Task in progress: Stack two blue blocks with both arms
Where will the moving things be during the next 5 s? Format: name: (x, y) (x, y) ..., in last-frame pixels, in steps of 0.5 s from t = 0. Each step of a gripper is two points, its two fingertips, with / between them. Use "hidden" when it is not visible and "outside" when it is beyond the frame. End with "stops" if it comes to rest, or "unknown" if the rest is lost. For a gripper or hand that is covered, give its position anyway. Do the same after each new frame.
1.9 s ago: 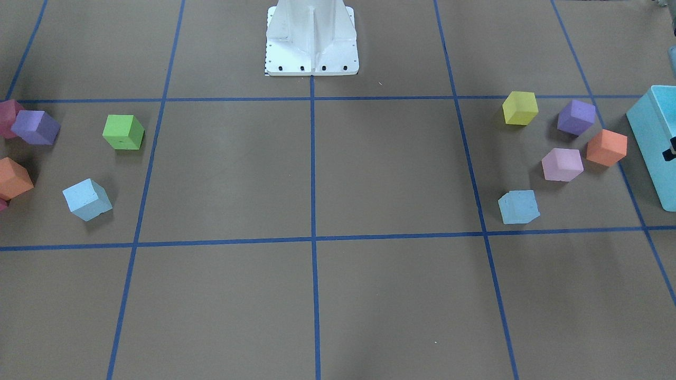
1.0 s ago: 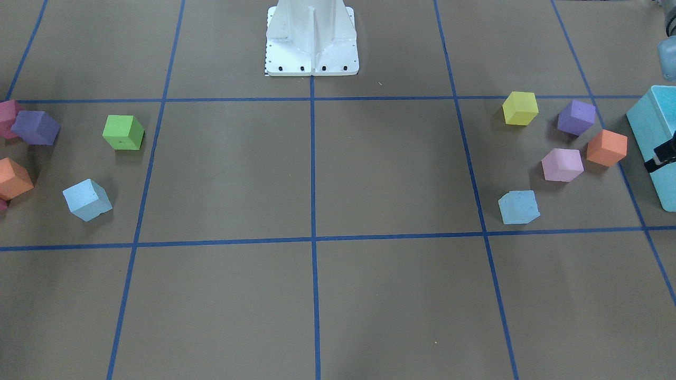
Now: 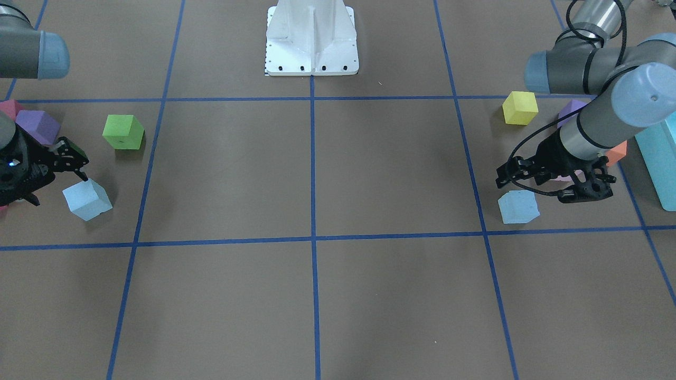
light blue block: (88, 199) (88, 199) (88, 199) (88, 199) (90, 199) (95, 200) (102, 200) (110, 200) (142, 197) (219, 186) (256, 174)
robot's left gripper: (537, 182)/(501, 185) (531, 184)/(495, 186) (534, 185)/(498, 187) (536, 186)/(500, 187) (537, 185)/(500, 186) (537, 185)/(501, 186) (538, 185)/(501, 186) (545, 186)/(508, 185) (549, 191)/(511, 190) (546, 205)/(509, 204) (548, 212)/(512, 212)
robot's right gripper: (84, 180)/(40, 202) (99, 186)/(60, 206) (93, 186)/(56, 206) (98, 183)/(62, 201) (106, 183)/(70, 201) (113, 185)/(80, 201) (116, 190)/(92, 202) (108, 196)/(83, 207) (151, 191)/(123, 201) (233, 180)/(206, 187) (270, 168)/(244, 173)

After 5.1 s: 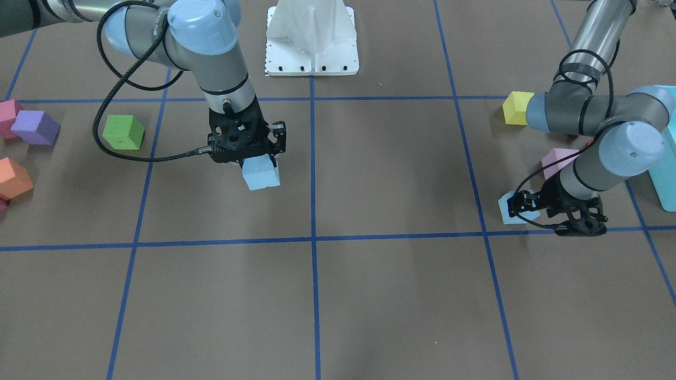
light blue block: (260, 172) (277, 173) (294, 173) (306, 175) (318, 177) stops
light blue block: (519, 207) (516, 207) (512, 207) (487, 206) (461, 205) (418, 193) (357, 175) (322, 164) stops
robot's left gripper: (548, 213)/(512, 212) (542, 213)/(507, 214) (529, 213)/(506, 215) (503, 217)/(484, 220) (476, 212)/(456, 217) (436, 200)/(415, 204) (372, 183)/(350, 184) (334, 166)/(313, 168) stops
robot's right gripper: (273, 167)/(247, 172) (281, 163)/(256, 168) (307, 169)/(283, 173) (330, 175)/(307, 179) (329, 174)/(307, 178) (329, 174)/(291, 182) (279, 202)/(234, 209) (219, 217)/(171, 225) (196, 215)/(147, 225) (191, 217)/(142, 225) (187, 218)/(138, 226)

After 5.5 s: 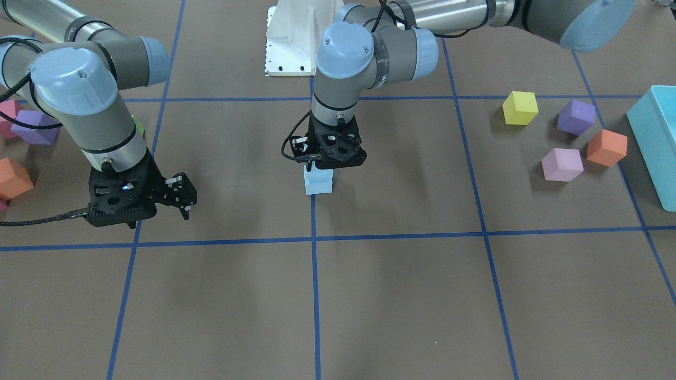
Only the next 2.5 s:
robot's left gripper: (333, 168)/(311, 170) (339, 168)/(308, 171) (344, 166)/(305, 171) (400, 166)/(358, 168) (554, 173)/(511, 169) (675, 163)/(631, 157)
robot's right gripper: (185, 218)/(137, 226) (186, 218)/(137, 226) (187, 217)/(138, 225) (124, 227)/(71, 233) outside outside

